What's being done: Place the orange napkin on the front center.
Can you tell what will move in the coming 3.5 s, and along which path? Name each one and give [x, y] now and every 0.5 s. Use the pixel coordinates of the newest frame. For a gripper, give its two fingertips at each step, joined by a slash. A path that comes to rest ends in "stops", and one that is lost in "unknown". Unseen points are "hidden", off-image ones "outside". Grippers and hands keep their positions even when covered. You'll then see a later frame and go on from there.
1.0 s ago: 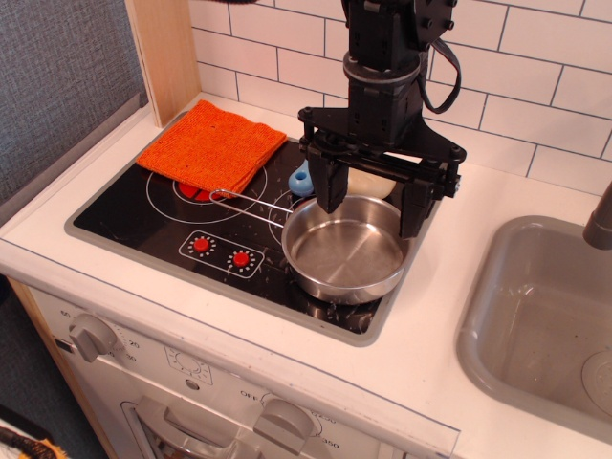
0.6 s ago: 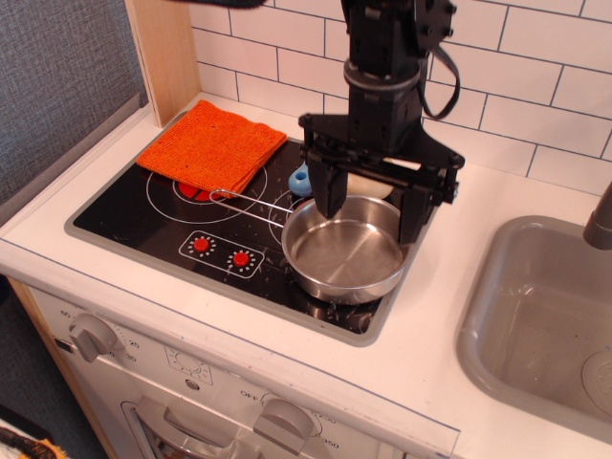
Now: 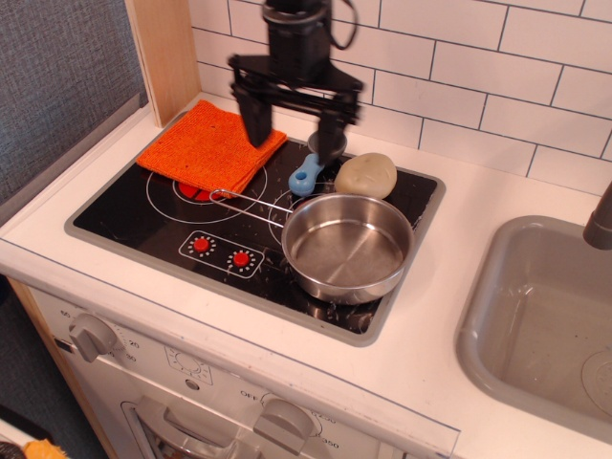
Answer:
orange napkin: [211, 149] [211, 149] [211, 149] [211, 150] [199, 171] [169, 222] [144, 235] [144, 235]
black robot gripper: [257, 145]/[326, 164] [216, 141]/[272, 157] [198, 139]/[248, 154] [201, 148]/[248, 163] [188, 171]/[237, 187] [157, 219]/[212, 234] [125, 211]/[185, 226] [155, 169]/[214, 187]

